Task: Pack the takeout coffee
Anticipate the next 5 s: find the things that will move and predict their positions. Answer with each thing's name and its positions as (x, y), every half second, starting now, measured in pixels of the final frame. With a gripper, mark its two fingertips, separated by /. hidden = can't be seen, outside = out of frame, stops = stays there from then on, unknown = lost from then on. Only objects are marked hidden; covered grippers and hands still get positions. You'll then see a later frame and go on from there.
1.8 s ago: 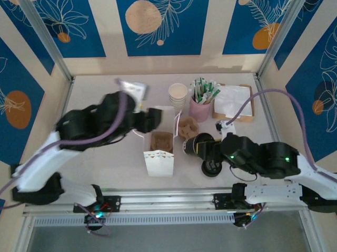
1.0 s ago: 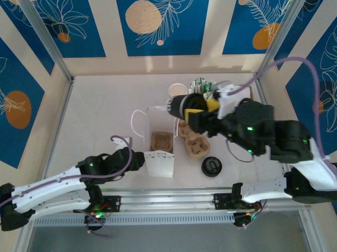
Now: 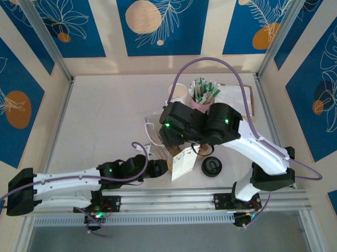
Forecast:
black lidded coffee cup: (172, 130) (171, 137) (171, 142) (172, 145) (172, 146) (173, 147) (173, 148) (174, 150) stops
robot's left gripper: (161, 165)/(168, 165) (148, 161)/(156, 161) (126, 145)/(135, 145) (119, 125)/(130, 124) (132, 116)/(143, 116) (134, 116)/(145, 116) (136, 117)/(147, 117) (137, 116)/(148, 116) (138, 117)/(149, 117) (140, 118)/(151, 118) (141, 119)/(151, 118)
robot's right gripper: (167, 133)/(182, 126) (166, 136)/(181, 129) (165, 140)/(179, 134) (168, 144)/(181, 138) (168, 148)/(181, 142) (168, 149)/(181, 143) (169, 154)/(182, 148) (168, 155)/(180, 149) (168, 152)/(181, 145) stops

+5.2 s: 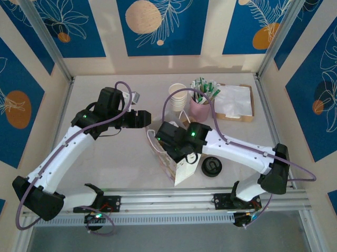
black lidded coffee cup: (176, 150) (177, 152) (177, 152) (174, 149) (171, 145) stops
robot's left gripper: (141, 119)/(151, 119) (142, 120)/(152, 120) (142, 120)/(152, 120) (142, 121)/(152, 121) (142, 121)/(152, 121) (142, 121)/(151, 121) (139, 120)/(149, 120) (132, 116)/(143, 116) (130, 122)/(141, 121) (130, 127)/(141, 126) (131, 129)/(141, 128)
robot's right gripper: (170, 151)/(182, 144) (172, 155)/(183, 148) (171, 157)/(182, 149) (168, 146)/(180, 138) (163, 137)/(175, 130) (163, 142)/(174, 135) (164, 142)/(175, 135) stops

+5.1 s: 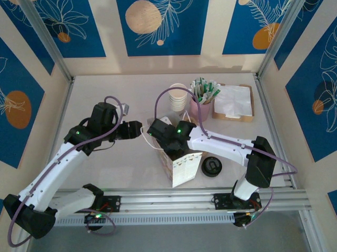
robot's left gripper: (131, 129)/(142, 128) (132, 130)/(143, 128) (133, 130)/(143, 129) (133, 130)/(143, 129) (133, 130)/(143, 129) (133, 130)/(143, 129) (133, 130)/(143, 129) (133, 130)/(143, 129) (133, 131)/(143, 129) (131, 130)/(142, 129) (123, 128)/(135, 126)
robot's right gripper: (165, 143)/(177, 136) (163, 143)/(177, 135) (162, 141)/(177, 132) (161, 139)/(177, 129) (159, 134)/(177, 125) (159, 131)/(172, 123) (157, 130)/(168, 124) (154, 129)/(163, 124) (153, 124)/(160, 120) (171, 105)/(179, 102) (214, 90)/(226, 91)

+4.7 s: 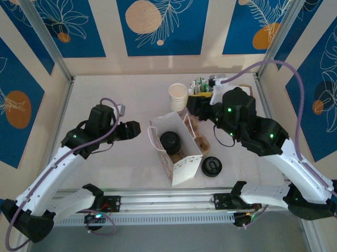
green wrapped straw: (206, 96) (206, 96) (206, 96) (205, 96) (204, 96) (206, 90) (211, 84) (201, 104) (191, 123) (183, 140) (175, 156)
robot's left gripper: (128, 129)/(139, 127) (121, 128)/(133, 127) (119, 130)/(131, 129) (120, 131)/(131, 129) (120, 130)/(132, 129) (119, 130)/(132, 128) (119, 129)/(131, 128) (120, 130)/(131, 128) (120, 130)/(132, 128) stops
robot's right gripper: (189, 96)/(198, 95) (223, 92)/(233, 94) (218, 90)/(224, 92) (213, 84)/(218, 85) (212, 86)/(215, 86) (212, 80)/(213, 80) (231, 74)/(231, 74) (221, 100)/(221, 100) (202, 117)/(204, 116) (202, 101)/(211, 98) (239, 94)/(249, 100)

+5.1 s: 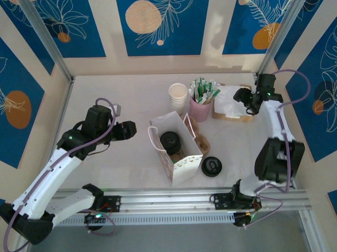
white paper napkin: (233, 101) (233, 101) (231, 100) (222, 63) (201, 89) (181, 114) (166, 135) (170, 135) (169, 134) (168, 134) (172, 134)
robot's left gripper: (123, 129)/(134, 127) (125, 129)/(136, 128) (122, 129)/(134, 128) (118, 131)/(129, 129) (117, 132)/(127, 130) (117, 132)/(127, 130) (118, 132)/(128, 130) stops
robot's right gripper: (237, 97)/(249, 104) (229, 103)/(241, 108) (237, 102)/(238, 102) (225, 77)/(225, 77) (170, 134)/(170, 133) (185, 135)/(186, 134) (183, 146)/(183, 145) (178, 145)/(186, 139) (162, 143)/(171, 136) (154, 145)/(163, 138) (167, 137)/(167, 137)

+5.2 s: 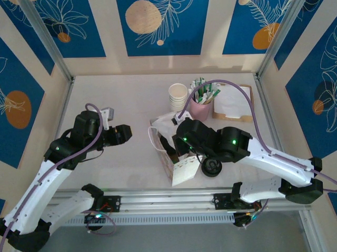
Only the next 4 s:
white paper napkin: (174, 133) (172, 144) (171, 146) stops
robot's left gripper: (120, 132)/(131, 130) (120, 132)/(131, 130) (119, 132)/(132, 130) (110, 118)/(130, 117) (84, 119)/(105, 114) (84, 128)/(103, 124) (95, 122)/(113, 121) stops
robot's right gripper: (175, 137)/(176, 136) (175, 146)/(176, 146) (169, 135)/(181, 128) (204, 105)/(223, 97) (228, 116)/(247, 117) (222, 125)/(239, 128) (218, 120)/(235, 121) (212, 118)/(229, 118) (212, 117)/(229, 116)

